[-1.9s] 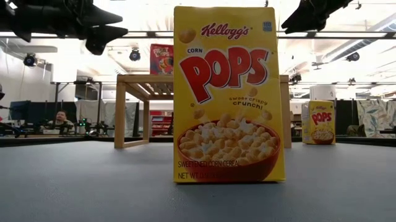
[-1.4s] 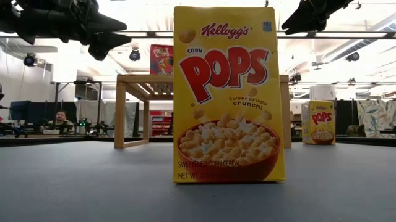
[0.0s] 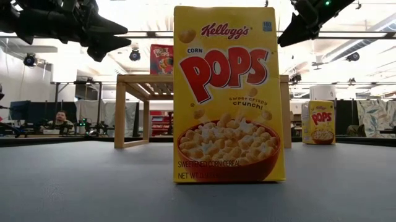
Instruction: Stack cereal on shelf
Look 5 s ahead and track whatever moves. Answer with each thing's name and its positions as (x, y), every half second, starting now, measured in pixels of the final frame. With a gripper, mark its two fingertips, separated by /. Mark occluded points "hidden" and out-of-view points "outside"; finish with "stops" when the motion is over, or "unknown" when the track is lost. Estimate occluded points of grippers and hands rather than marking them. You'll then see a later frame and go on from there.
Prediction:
robot's left gripper: (129, 42)/(126, 32) (129, 44)/(126, 34) (127, 47)/(125, 38) (126, 41)/(126, 33) (126, 44)/(125, 36) (126, 44)/(125, 37) (126, 39)/(125, 32) (126, 40)/(126, 33) (126, 40)/(126, 33) (124, 34)/(122, 26) (124, 34)/(122, 27)
robot's right gripper: (281, 42)/(283, 45) (288, 46)/(291, 49) (297, 51)/(301, 51) (304, 64)/(306, 64) (312, 69)/(313, 69) (314, 73)/(314, 73) (317, 74)/(314, 75) (319, 88)/(315, 88) (313, 88)/(310, 88) (310, 87)/(309, 87) (311, 93)/(311, 93)

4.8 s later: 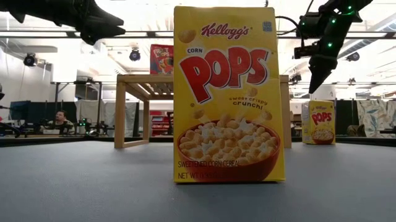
yellow Corn Pops cereal box: (319, 122) (318, 122) (318, 123) (319, 122) (318, 122) (311, 104) (299, 73) (287, 45) hidden hidden hidden
robot's left gripper: (124, 32)/(122, 24) (124, 35)/(122, 28) (122, 39)/(120, 33) (122, 41)/(120, 34) (122, 42)/(119, 35) (122, 42)/(119, 35) (122, 42)/(119, 35) (123, 38)/(121, 31) (125, 37)/(123, 29) (126, 40)/(125, 32) (126, 41)/(125, 32)
robot's right gripper: (311, 91)/(311, 91) (312, 100)/(310, 100) (308, 95)/(307, 94) (316, 99)/(311, 100) (318, 111)/(314, 111) (315, 105)/(313, 105) (302, 72)/(301, 72) (284, 30)/(285, 31) (258, 18)/(258, 20) (232, 18)/(233, 20) (221, 29)/(221, 31)

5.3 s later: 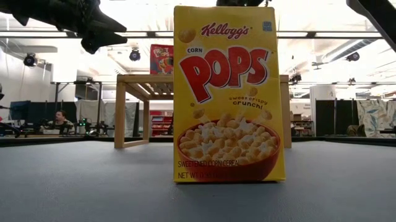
robot's right gripper: (220, 35)/(220, 37) (217, 34)/(216, 37) (217, 35)/(216, 37) (218, 36)/(217, 38) (220, 38)/(220, 40) (216, 45)/(215, 46) (214, 52)/(213, 54) (213, 53)/(212, 55) (211, 51)/(210, 53) (208, 58)/(207, 60) (207, 56)/(207, 58)

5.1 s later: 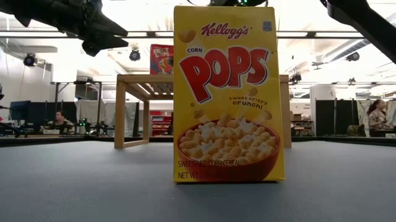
robot's left gripper: (127, 45)/(126, 35) (127, 45)/(126, 35) (127, 45)/(126, 35) (127, 43)/(125, 34) (123, 30)/(120, 19) (117, 21)/(112, 8) (116, 17)/(110, 3) (115, 11)/outside (98, 8)/outside (64, 22)/(59, 3) outside
robot's right gripper: (207, 55)/(207, 58) (207, 53)/(207, 56) (210, 44)/(209, 47) (213, 35)/(212, 38) (227, 6)/(225, 13) outside/(238, 7) outside outside stops

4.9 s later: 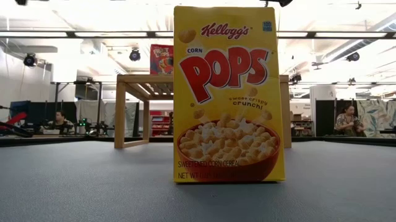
yellow Corn Pops cereal box: hidden hidden hidden hidden hidden hidden hidden (40, 15) (93, 9) (125, 5) (149, 2)
robot's left gripper: (21, 8)/outside outside outside outside outside outside outside outside outside outside outside

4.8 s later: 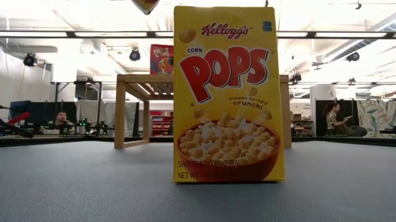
yellow Corn Pops cereal box: (145, 2) (155, 2) (164, 2) (171, 2) (172, 3) (174, 4) (178, 4) (182, 3) (194, 3) (206, 2) (208, 1)
robot's left gripper: outside outside outside outside outside (168, 3)/outside (170, 2)/outside outside outside outside outside

